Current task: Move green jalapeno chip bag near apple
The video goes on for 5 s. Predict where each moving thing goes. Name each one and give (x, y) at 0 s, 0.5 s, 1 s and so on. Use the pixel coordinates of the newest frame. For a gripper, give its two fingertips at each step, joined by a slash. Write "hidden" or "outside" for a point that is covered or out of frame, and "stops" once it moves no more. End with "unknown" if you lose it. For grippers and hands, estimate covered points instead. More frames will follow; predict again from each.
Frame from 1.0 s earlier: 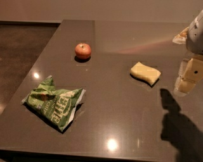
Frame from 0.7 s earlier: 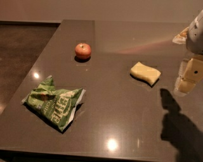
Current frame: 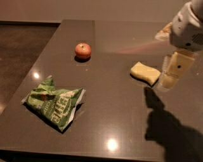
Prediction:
green jalapeno chip bag: (54, 103) (54, 103) (54, 103) (54, 103) (54, 103) (54, 103) (54, 102) (54, 98) (55, 95) (63, 83) (73, 74)
robot gripper: (162, 89)/(156, 38) (137, 95)/(132, 41) (109, 103)/(106, 45) (87, 112)/(87, 55) (73, 120)/(74, 65) (67, 123)/(68, 74) (65, 124)/(67, 80) (68, 111)/(69, 85) (70, 98)/(71, 91) (79, 84)/(80, 80) (86, 75)/(87, 70)

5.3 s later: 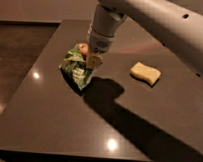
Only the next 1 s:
robot gripper: (91, 68)/(91, 64) (93, 70)/(92, 62) (95, 72)/(94, 59)

